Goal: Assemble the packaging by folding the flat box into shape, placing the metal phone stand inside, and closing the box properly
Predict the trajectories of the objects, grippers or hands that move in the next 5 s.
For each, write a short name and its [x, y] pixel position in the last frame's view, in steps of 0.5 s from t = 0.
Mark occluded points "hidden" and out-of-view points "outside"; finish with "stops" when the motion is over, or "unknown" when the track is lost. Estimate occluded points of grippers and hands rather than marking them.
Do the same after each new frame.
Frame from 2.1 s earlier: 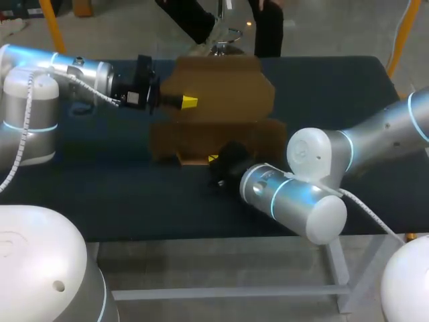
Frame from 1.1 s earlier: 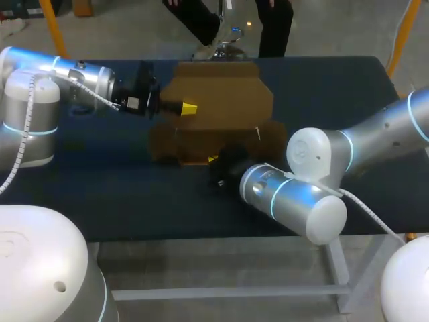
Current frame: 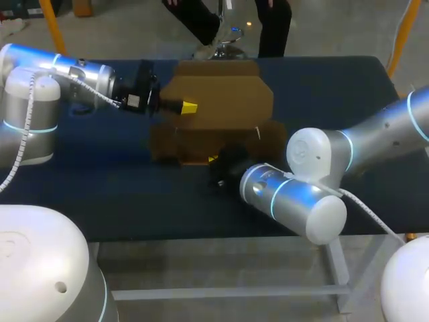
robot's right gripper: [215, 160] [215, 162] [231, 175] [255, 191] [285, 196] [303, 186] [306, 171] [298, 154] [285, 145] [279, 145] [278, 147]

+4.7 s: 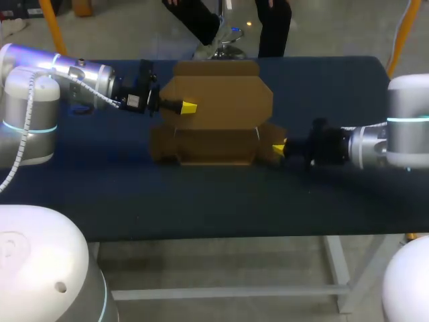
robot's right gripper: [278, 146] [277, 148] [273, 151] [266, 157] [260, 159] [252, 160] [258, 166] [269, 171] [282, 160] [275, 151] [265, 149]

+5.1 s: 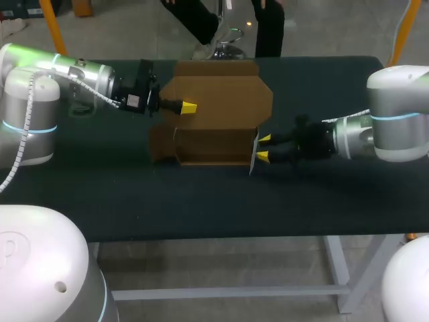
robot's right gripper: [263, 148] [258, 148] [257, 148] [256, 149] [254, 148] [252, 146] [252, 145] [253, 143] stops

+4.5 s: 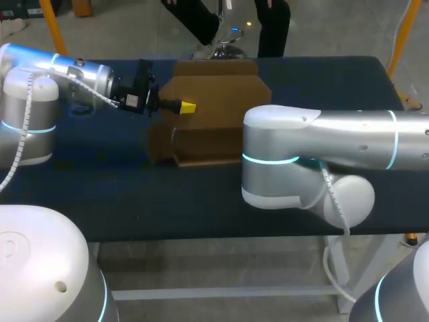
brown cardboard box: [212, 115] [209, 117] [208, 120] [214, 123] [219, 146] [223, 149] [231, 145] [242, 136] [247, 129] [242, 125] [236, 124]
robot's left gripper: [189, 106] [190, 108] [179, 100] [163, 98] [153, 104] [147, 107] [140, 109] [141, 107] [150, 109] [145, 110] [144, 112]
robot's right gripper: [252, 140] [251, 141] [249, 142] [256, 143] [258, 143] [260, 144] [259, 151] [264, 148] [274, 150] [278, 155] [276, 157]

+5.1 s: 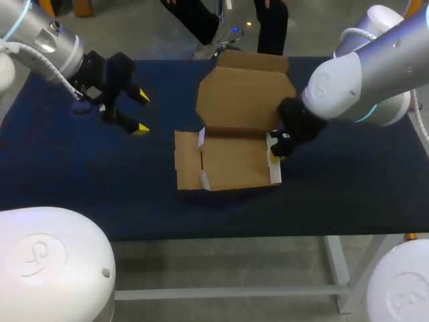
brown cardboard box: [235, 123] [229, 128] [225, 131] [224, 131] [222, 134] [217, 137] [215, 140] [213, 142] stops
robot's left gripper: [142, 114] [138, 120] [133, 123] stops
robot's right gripper: [277, 158] [275, 165] [273, 163] [273, 162] [270, 163] [265, 165] [262, 166] [262, 165] [258, 165] stops

